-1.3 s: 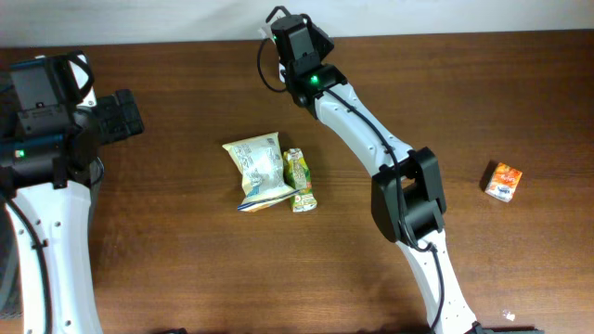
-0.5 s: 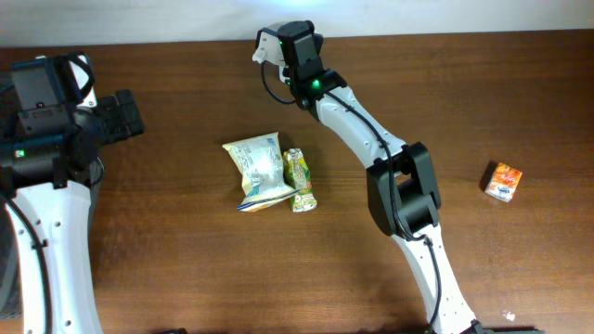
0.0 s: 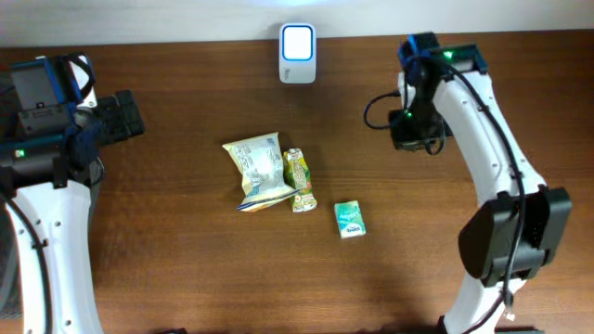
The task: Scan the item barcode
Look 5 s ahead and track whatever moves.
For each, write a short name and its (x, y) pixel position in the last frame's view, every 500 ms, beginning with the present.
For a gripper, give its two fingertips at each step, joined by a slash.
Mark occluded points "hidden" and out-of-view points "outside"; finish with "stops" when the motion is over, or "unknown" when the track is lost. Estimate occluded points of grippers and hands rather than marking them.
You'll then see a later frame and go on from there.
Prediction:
teal tissue pack: (350, 219) (386, 215) (423, 211) (459, 207) (492, 188) stops
orange tissue pack: hidden hidden hidden (503, 182) hidden (524, 177) stops
green snack packet: (300, 180) (300, 180) (300, 180) (300, 180) (300, 180) (300, 180) (309, 178) (329, 172) (365, 161) (363, 159) (369, 164)
robot's right gripper: (404, 147)/(404, 147) (333, 221)/(368, 213) (441, 192)/(470, 199) (429, 219)/(429, 219) (469, 184)/(472, 184) (336, 125)/(363, 127) (270, 188)/(270, 188) (307, 169)/(326, 165) (348, 132)/(367, 130) (329, 158)/(329, 158) (385, 166)/(396, 162)

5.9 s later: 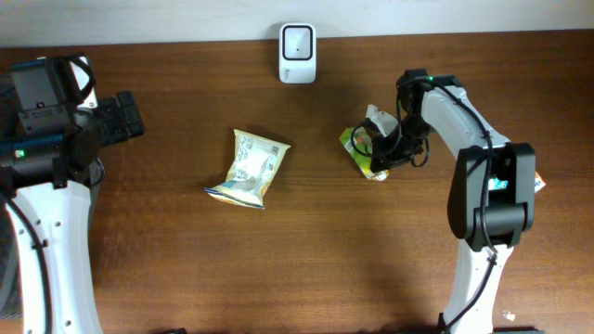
green snack packet: (364, 153) (348, 117) (329, 70) (309, 23) (312, 21) (326, 43) (353, 98) (468, 170) stops
pale yellow snack bag: (250, 170) (250, 170) (250, 170) (250, 170) (250, 170) (250, 170) (250, 170) (250, 170) (249, 171) (253, 178) (275, 186)
robot's right gripper: (371, 168)/(374, 166) (342, 144)/(342, 144) (338, 128)/(338, 128) (326, 33)/(326, 33) (330, 31)/(330, 31) (325, 33)/(325, 33) (363, 123)/(364, 123) (451, 174)/(458, 180) (307, 153)/(344, 155) (253, 207)/(254, 207) (298, 153)/(310, 150)

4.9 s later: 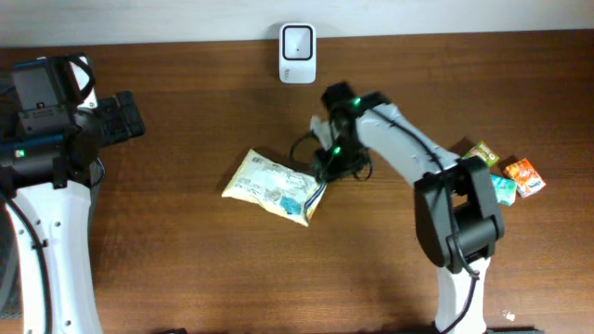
pale yellow snack bag: (275, 186) (280, 185) (300, 178) (311, 172) (310, 170) (329, 140) (332, 158) (323, 177) (320, 134) (321, 61) (317, 20)
robot's right gripper: (314, 177)/(327, 172) (254, 190)/(265, 190) (318, 142)/(344, 136) (306, 165)/(331, 160) (321, 148)/(321, 148) (365, 98)/(365, 98) (336, 146)/(340, 146) (327, 175)/(353, 175) (323, 149)/(323, 149) (354, 64)/(355, 64) (316, 21)/(316, 21)

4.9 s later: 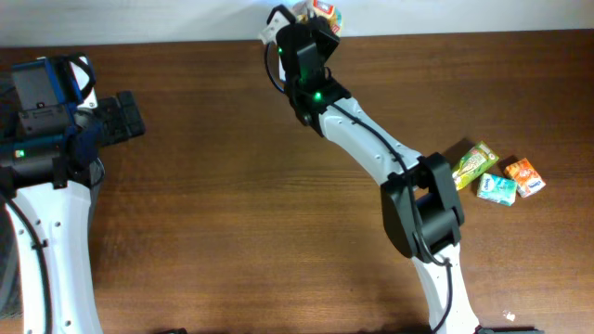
pale yellow snack bag: (317, 19) (315, 32) (341, 90) (453, 134) stops
robot's left gripper: (69, 122)/(128, 107) (69, 122)/(127, 107) (69, 122)/(127, 107) (69, 122)/(127, 107) (69, 122)/(127, 107) (69, 122)/(127, 108) (69, 122)/(127, 107) (47, 125)/(109, 112) (106, 161)/(166, 159) (140, 210)/(193, 212) (141, 211)/(194, 214)
robot's right gripper: (318, 18)/(318, 17) (316, 17)/(316, 16) (409, 101)/(410, 101) (470, 142)/(494, 154) (511, 200)/(586, 208) (442, 188)/(495, 189) (425, 199)/(472, 200) stops

